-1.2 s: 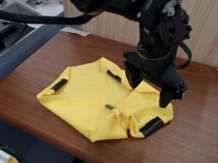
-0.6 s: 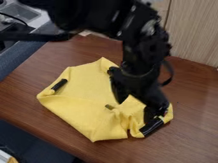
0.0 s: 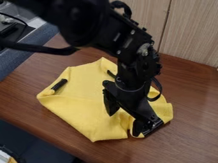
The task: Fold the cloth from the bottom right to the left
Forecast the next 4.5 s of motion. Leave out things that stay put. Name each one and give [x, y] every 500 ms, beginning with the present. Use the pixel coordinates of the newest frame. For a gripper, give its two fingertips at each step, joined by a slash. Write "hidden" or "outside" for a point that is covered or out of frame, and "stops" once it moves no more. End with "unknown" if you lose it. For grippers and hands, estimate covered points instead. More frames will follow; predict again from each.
yellow cloth with black tape: [104, 100] [105, 101] [108, 102] [111, 103] [108, 98] [102, 91] [98, 87] [94, 86] [91, 86] [90, 87]
black robot gripper: [111, 116]/[136, 136] [114, 114]/[134, 131] [121, 118]/[134, 129] [128, 123]/[134, 128] [117, 104]/[121, 106] [102, 78]/[106, 80] [87, 64]/[91, 65] [73, 68]/[78, 68] [62, 71]/[69, 70] [54, 71]/[66, 71]

